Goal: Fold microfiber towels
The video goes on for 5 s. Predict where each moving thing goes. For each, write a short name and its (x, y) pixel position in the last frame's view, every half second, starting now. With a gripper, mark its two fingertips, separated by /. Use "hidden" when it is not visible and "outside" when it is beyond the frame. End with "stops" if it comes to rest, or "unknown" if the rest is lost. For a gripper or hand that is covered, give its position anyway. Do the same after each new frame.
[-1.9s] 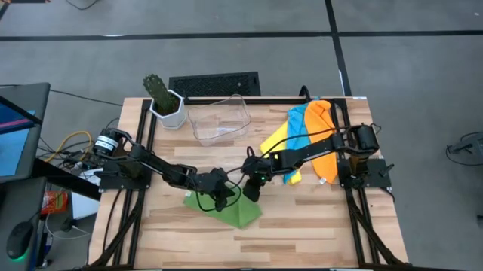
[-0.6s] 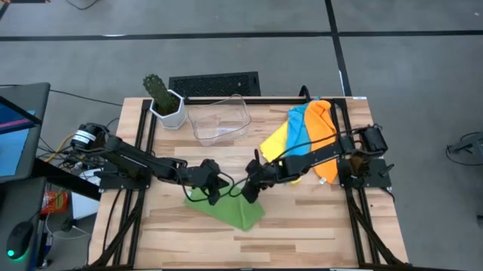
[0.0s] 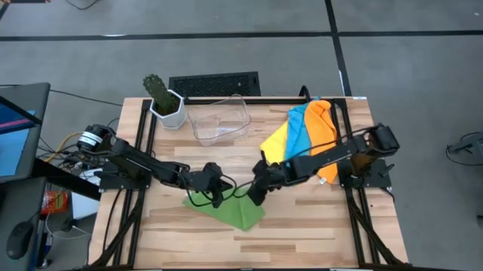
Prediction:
robot's left gripper: (232, 186)/(232, 186) (233, 186)/(233, 186) (234, 187)/(234, 187) (231, 182)/(231, 182) (230, 185)/(230, 185) (228, 187)/(228, 187) (228, 187)/(228, 187) (228, 187)/(228, 187) (226, 190)/(226, 190) (215, 180)/(215, 180) (211, 182)/(211, 182)
robot's right gripper: (252, 190)/(256, 185) (258, 213)/(265, 207) (259, 213)/(261, 212) (242, 203)/(243, 201) (232, 199)/(236, 194) (251, 211)/(254, 204) (254, 211)/(257, 205) (232, 206)/(234, 201) (225, 210)/(226, 204) (237, 197)/(238, 191) (231, 190)/(232, 183)

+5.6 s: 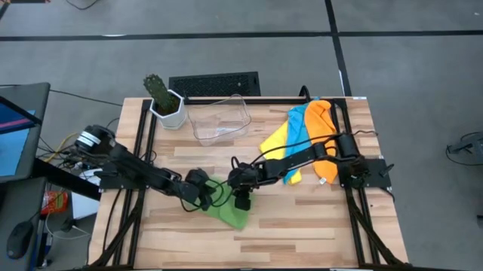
robot's right gripper: (233, 195)/(234, 188) (236, 193)/(236, 191) (241, 199)/(241, 198) (248, 201)/(248, 200) (244, 197)/(246, 190) (234, 210)/(236, 203) (237, 222)/(238, 217) (229, 215)/(230, 210) (225, 217)/(225, 212) (226, 219)/(226, 213) (228, 227)/(228, 222)

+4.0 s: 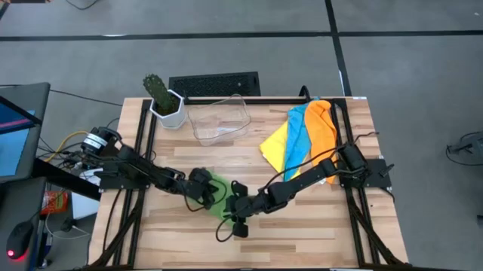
green microfiber towel: (220, 201) (221, 203) (221, 205) (222, 207) (224, 208) (226, 209) stops
robot's left gripper: (219, 189)/(219, 189) (222, 191)/(222, 191) (221, 191)/(221, 191) (227, 188)/(227, 188) (241, 198)/(241, 198) (241, 202)/(241, 202) (241, 202)/(241, 202) (227, 178)/(227, 178) (207, 177)/(208, 182) (204, 178)/(205, 183) (217, 185)/(217, 186)
robot's right gripper: (225, 217)/(225, 212) (226, 219)/(226, 213) (228, 227)/(228, 222) (234, 214)/(236, 209) (251, 209)/(254, 205) (256, 208)/(259, 204) (245, 227)/(247, 222) (245, 227)/(247, 222) (249, 225)/(251, 220) (250, 225)/(252, 220) (252, 228)/(254, 223)

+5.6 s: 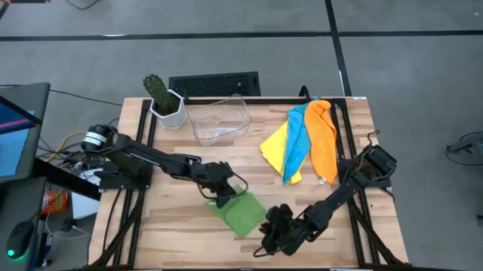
robot's left gripper: (236, 194)/(236, 194) (252, 207)/(252, 207) (259, 210)/(259, 210) (259, 208)/(259, 208) (259, 208)/(260, 215) (248, 201)/(248, 208) (241, 202)/(242, 205) (244, 202)/(244, 203) (239, 212)/(239, 212) (238, 215)/(238, 215) (241, 212)/(241, 212)
robot's right gripper: (259, 230)/(262, 226) (263, 234)/(265, 230) (264, 235)/(266, 231) (264, 235)/(266, 231) (264, 235)/(266, 231) (252, 213)/(255, 209) (256, 218)/(259, 214) (250, 213)/(252, 209) (246, 201)/(249, 197) (245, 202)/(248, 199) (258, 213)/(261, 210)

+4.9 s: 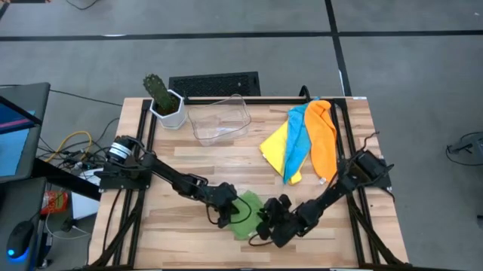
green microfiber towel: (243, 215) (244, 215) (244, 215) (247, 217) (246, 216) (246, 216) (247, 217) (247, 216) (248, 220) (225, 172) (216, 131)
robot's left gripper: (239, 212)/(239, 212) (231, 214)/(231, 214) (226, 212)/(226, 213) (228, 215)/(228, 215) (243, 196)/(243, 196) (248, 198)/(248, 199) (248, 199)/(248, 199) (235, 192)/(236, 192) (207, 178)/(207, 179) (190, 164)/(190, 164) (181, 154)/(181, 154)
robot's right gripper: (257, 213)/(260, 209) (245, 222)/(247, 218) (244, 232)/(246, 228) (244, 231)/(246, 226) (263, 218)/(266, 215) (266, 217)/(271, 212) (258, 206)/(265, 196) (261, 206)/(265, 198) (257, 205)/(257, 204) (228, 163)/(228, 163) (220, 120)/(220, 120)

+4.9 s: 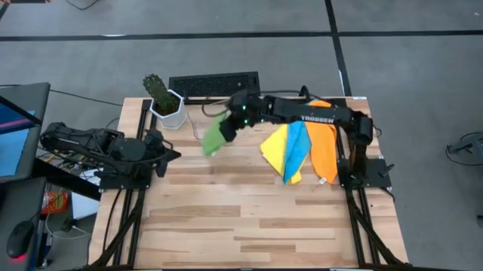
green microfiber towel: (217, 133) (214, 121) (215, 122) (215, 123) (215, 124) stops
robot's left gripper: (181, 154)/(181, 154) (179, 153)/(179, 153) (178, 153)/(179, 153) (178, 150)/(178, 150) (178, 149)/(178, 149) (178, 149)/(178, 149) (178, 149)/(178, 149) (178, 150)/(178, 150) (192, 154)/(195, 159) (209, 167)/(213, 174) (211, 167)/(215, 174)
robot's right gripper: (221, 125)/(221, 125) (217, 115)/(217, 114) (204, 113)/(204, 113) (214, 117)/(215, 117) (209, 118)/(210, 118) (212, 122)/(212, 122) (222, 120)/(226, 117) (235, 111)/(239, 105) (290, 117)/(299, 110) (317, 168)/(326, 163) (323, 178)/(331, 171)

